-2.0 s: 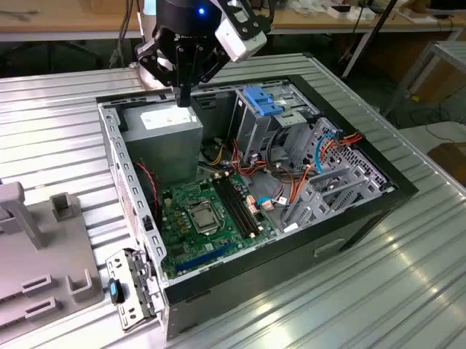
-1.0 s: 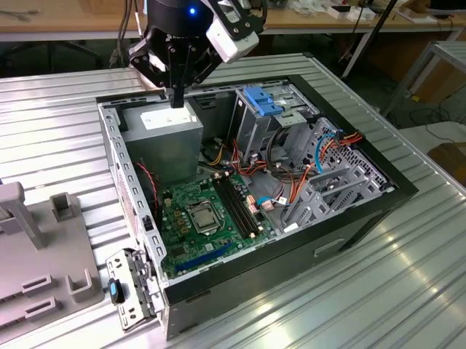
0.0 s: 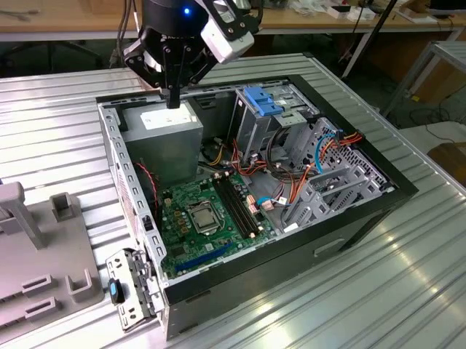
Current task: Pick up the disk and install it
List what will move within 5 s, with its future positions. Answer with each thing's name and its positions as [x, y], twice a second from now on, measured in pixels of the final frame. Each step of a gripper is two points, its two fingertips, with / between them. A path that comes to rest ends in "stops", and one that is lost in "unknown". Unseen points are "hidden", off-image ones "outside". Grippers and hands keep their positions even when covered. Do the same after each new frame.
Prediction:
gripper: [175, 107]/[175, 107] [174, 107]/[173, 107] [172, 107]/[171, 107] [170, 108]/[170, 108] [169, 108]/[168, 108] [167, 108]/[166, 108] [164, 109]/[163, 109] [160, 109]/[160, 109] [156, 110]/[155, 110] [150, 111]/[150, 111] [143, 112]/[142, 112]

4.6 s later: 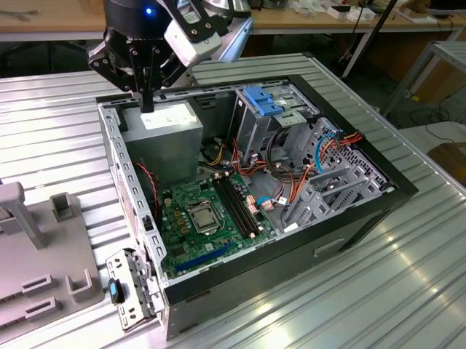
gripper: [149, 111]/[149, 111] [141, 112]/[141, 112] [136, 113]/[135, 113] [132, 114]/[131, 114] [125, 115]/[124, 115] [119, 116]/[119, 116] [115, 117]/[114, 117] [108, 118]/[108, 118] [100, 118]/[99, 118] [85, 119]/[84, 119] [74, 120]/[74, 120]

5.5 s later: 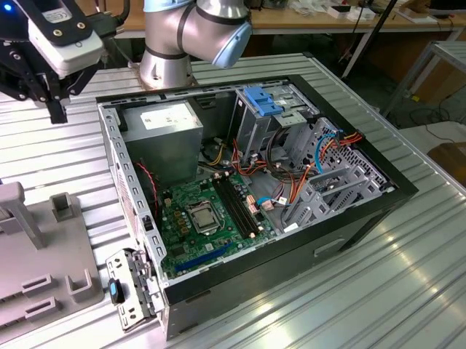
gripper: [63, 122]/[62, 122] [53, 123]/[53, 123] [38, 126]/[37, 126] [27, 128]/[26, 128] [16, 129]/[15, 129] outside outside outside outside outside outside

